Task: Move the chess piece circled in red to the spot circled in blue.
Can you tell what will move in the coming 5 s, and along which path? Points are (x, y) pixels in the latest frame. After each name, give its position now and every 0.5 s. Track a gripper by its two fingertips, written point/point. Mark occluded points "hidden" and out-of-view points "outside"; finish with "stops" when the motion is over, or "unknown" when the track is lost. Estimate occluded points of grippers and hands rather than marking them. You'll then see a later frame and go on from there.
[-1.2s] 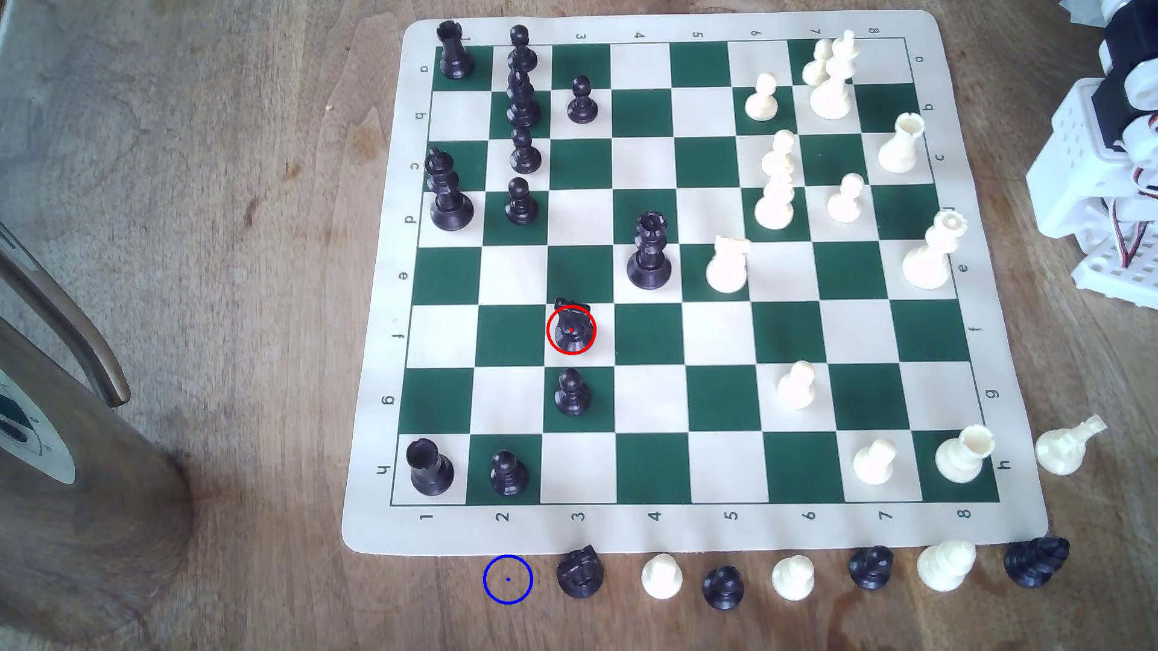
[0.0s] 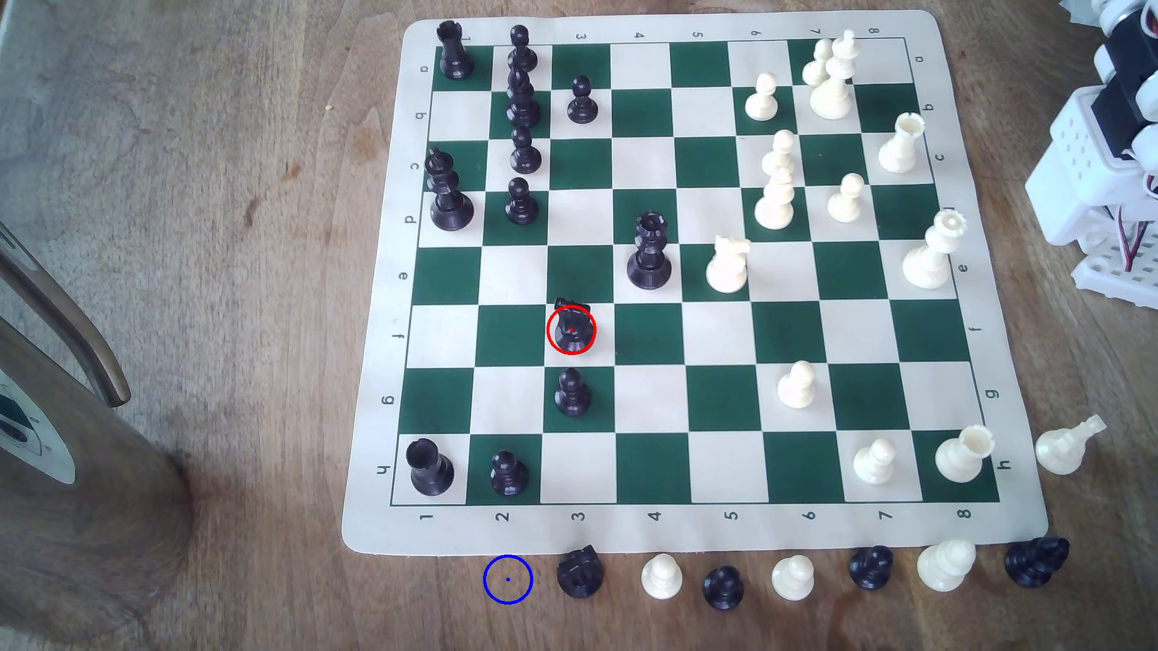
black chess knight: (574, 325) (574, 325) (574, 325) (574, 325) (574, 325) (574, 325) (574, 325) (573, 323) (560, 353) (532, 445) (509, 539)
gripper: outside (770, 111)/(770, 111) (639, 255)/(639, 255) (570, 308)/(571, 294) (558, 322)/(559, 301) (544, 312)/(546, 291) (563, 326)/(564, 305) (556, 325)/(556, 321) (540, 335)/(540, 331) (535, 461)/(533, 455) (506, 552)/(505, 546)

